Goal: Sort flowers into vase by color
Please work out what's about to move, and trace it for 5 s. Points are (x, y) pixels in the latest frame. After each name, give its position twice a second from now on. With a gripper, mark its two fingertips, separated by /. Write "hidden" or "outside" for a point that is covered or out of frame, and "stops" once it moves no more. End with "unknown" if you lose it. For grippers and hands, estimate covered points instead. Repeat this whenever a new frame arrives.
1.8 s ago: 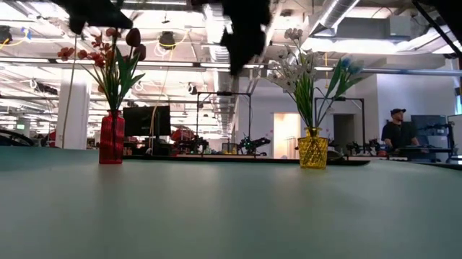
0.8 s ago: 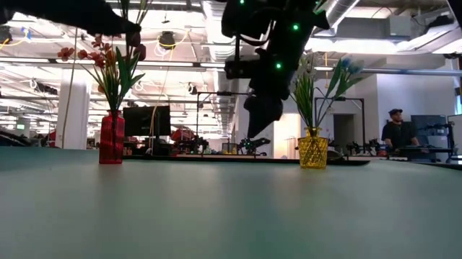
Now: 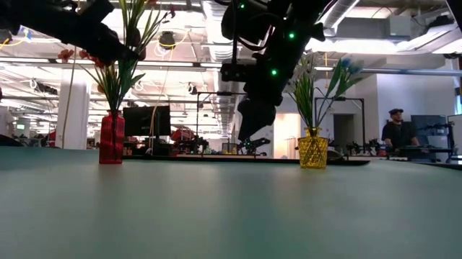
red flower bunch with long grassy leaves: (139, 30) (137, 35) (135, 41) (133, 45) (131, 46) (128, 50) (128, 55) (126, 62) (121, 65) stops
small orange-red blossom bunch: (101, 81) (101, 81) (100, 81) (100, 81) (100, 81) (97, 83) (90, 83) (85, 87) (83, 88) (85, 87) (86, 85)
dark red tulip bunch: (124, 79) (124, 79) (124, 79) (125, 79) (125, 79) (123, 78) (118, 77) (115, 77) (112, 78) stops
robot's left gripper: (138, 57)/(138, 57) (137, 62)/(137, 62) (135, 70)/(135, 70) (134, 75)/(134, 75) (135, 75)/(135, 75) (133, 80)/(133, 80) (129, 87)/(129, 87) (125, 101)/(125, 101) (121, 101)/(123, 102) (121, 99)/(129, 101) (120, 98)/(128, 100)
robot's right gripper: (239, 140)/(245, 127) (237, 140)/(243, 127) (236, 140)/(242, 127) (224, 135)/(231, 125) (189, 111)/(201, 109) (150, 95)/(166, 104) (112, 104)/(132, 111) (117, 109)/(136, 116) (118, 112)/(137, 120) (120, 116)/(139, 123) (121, 121)/(139, 128)

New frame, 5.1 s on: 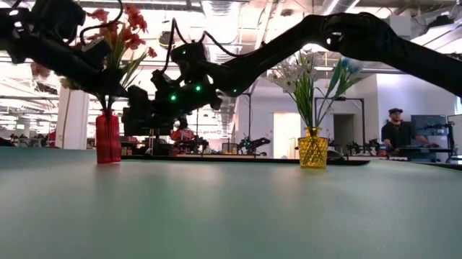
red flower bunch with long grassy leaves: (118, 64) (132, 70) stops
small orange-red blossom bunch: (86, 85) (88, 88) (94, 81) (97, 80) (100, 80) stops
dark red tulip bunch: (111, 78) (123, 80) stops
robot's left gripper: (121, 95)/(129, 97) (128, 101)/(135, 102) (123, 89)/(130, 90) (114, 72)/(120, 73) (110, 55)/(114, 56) (96, 22)/(100, 18) outside outside outside (145, 24)/(131, 9) (138, 61)/(124, 49)
robot's right gripper: (122, 120)/(140, 127) (124, 117)/(142, 124) (124, 117)/(141, 125) (123, 118)/(140, 125) (125, 121)/(142, 128) (125, 107)/(142, 116) (141, 52)/(157, 67) outside/(216, 12) (259, 18)/(270, 34) (298, 51)/(301, 68) (314, 74)/(314, 74)

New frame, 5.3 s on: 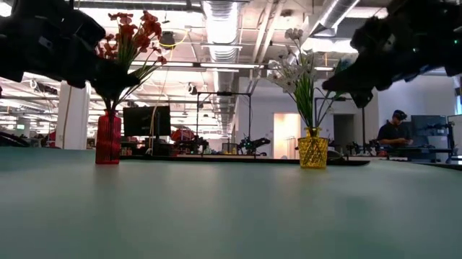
robot's left gripper: (138, 80)/(126, 72) (138, 70)/(127, 61) (127, 72)/(117, 64) (119, 75)/(108, 66) (114, 74)/(103, 65) (119, 79)/(111, 70) (118, 83)/(112, 72) (118, 83)/(112, 73) (117, 89)/(111, 78) stops
robot's right gripper: (320, 85)/(320, 86) (346, 102)/(346, 102) (360, 102)/(360, 103) stops

